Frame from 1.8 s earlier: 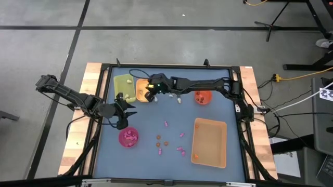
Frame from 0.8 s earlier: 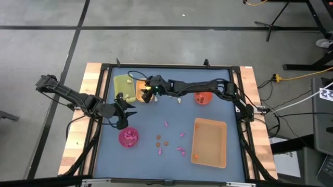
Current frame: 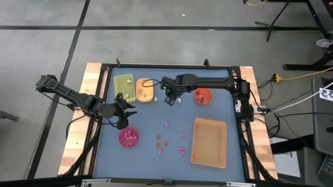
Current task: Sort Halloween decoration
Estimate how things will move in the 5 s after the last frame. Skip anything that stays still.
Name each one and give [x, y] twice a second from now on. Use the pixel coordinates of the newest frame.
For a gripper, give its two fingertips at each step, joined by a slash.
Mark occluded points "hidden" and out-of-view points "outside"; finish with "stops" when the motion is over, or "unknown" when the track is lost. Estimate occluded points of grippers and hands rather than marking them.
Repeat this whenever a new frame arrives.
robot's right gripper: [171, 94]/[174, 89] [177, 92]/[181, 87] [176, 96]/[180, 91] [177, 97]/[181, 93] [176, 97]/[180, 93] [177, 97]/[180, 93] [178, 96]/[179, 94] [180, 97]/[182, 95] [190, 96]/[192, 93] [199, 96]/[200, 93] [200, 96]/[201, 92]

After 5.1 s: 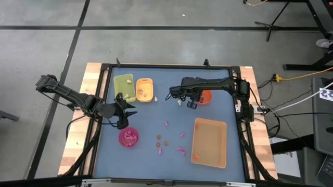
orange pumpkin decoration: [159, 137] [159, 137] [159, 137] [159, 137] [159, 137] [159, 137] [159, 137] [159, 137] [160, 138] [171, 139] [189, 143]
robot's left gripper: [137, 108]/[137, 112] [148, 121]/[147, 126] [158, 130]/[156, 137] [160, 134]/[159, 140] [163, 137]/[162, 144] [161, 135]/[159, 142] [160, 136]/[160, 141] [160, 137]/[160, 140] [161, 137]/[161, 140] [172, 138]/[172, 141] [191, 141]/[191, 144]
robot's right gripper: [199, 96]/[201, 92] [199, 97]/[201, 91] [196, 98]/[199, 90] [194, 98]/[197, 90] [194, 98]/[197, 90] [194, 98]/[197, 90] [196, 98]/[199, 90] [194, 97]/[198, 89] [191, 109]/[194, 101] [185, 122]/[187, 112] [185, 120]/[187, 111]

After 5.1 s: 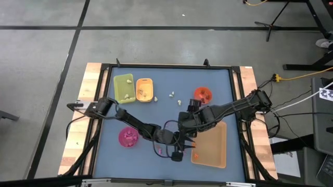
purple bat decoration: hidden hidden hidden [182, 135] hidden hidden hidden hidden hidden hidden [143, 132]
robot's left gripper: [195, 143]/[195, 146] [200, 144]/[200, 149] [199, 147]/[198, 153] [184, 150]/[182, 155] [160, 136]/[159, 142] [147, 133]/[146, 139] [147, 133]/[147, 139] [147, 133]/[147, 138] [147, 132]/[147, 138] [142, 128]/[141, 134] [132, 123]/[131, 129]
robot's right gripper: [186, 120]/[187, 111] [188, 120]/[189, 111] [187, 121]/[189, 112] [188, 119]/[190, 110] [180, 128]/[180, 119] [181, 136]/[182, 127] [180, 139]/[180, 131] [182, 136]/[182, 133] [181, 136]/[181, 133] [155, 139]/[156, 136] [139, 134]/[139, 131]

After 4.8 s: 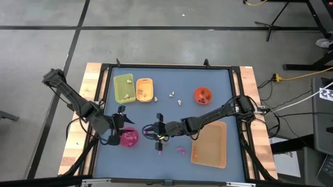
purple bat decoration: [146, 132] [139, 132] [133, 132] [130, 132] stops
robot's right gripper: [144, 134]/[144, 131] [132, 136]/[132, 133] [130, 137]/[131, 130] [130, 138]/[131, 131] [142, 141]/[142, 133] [163, 153]/[164, 145] [174, 156]/[175, 147] [178, 154]/[179, 146] [179, 152]/[180, 144] [179, 151]/[180, 145] [179, 149]/[180, 147]

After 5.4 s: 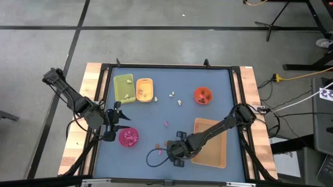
purple bat decoration: hidden [147, 141] [133, 131] stops
robot's left gripper: [131, 121]/[130, 128] [131, 121]/[130, 128] [131, 122]/[130, 128] [131, 122]/[130, 128] [131, 122]/[130, 128] [132, 122]/[130, 128] [132, 122]/[130, 128] [136, 117]/[135, 124] [155, 104]/[155, 110] [172, 88]/[173, 93] [174, 89]/[175, 93]
robot's right gripper: [174, 151]/[175, 149] [146, 142]/[147, 140] [133, 132]/[134, 130] [132, 132]/[133, 130] [132, 132]/[133, 130] [132, 133]/[133, 130] [132, 134]/[133, 128] [147, 133]/[147, 126] [171, 129]/[171, 122] [184, 123]/[184, 116] [190, 121]/[190, 114]

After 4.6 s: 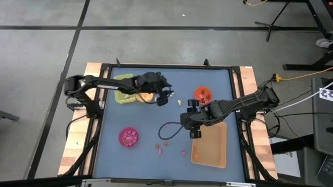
robot's left gripper: [173, 87]/[174, 91] [173, 90]/[174, 94] [173, 93]/[173, 97] [172, 94]/[173, 99] [171, 95]/[172, 98] [171, 96]/[172, 98] [171, 96]/[172, 98] [171, 96]/[172, 97] [172, 95]/[172, 96] [165, 91]/[166, 93] [146, 87]/[147, 88]

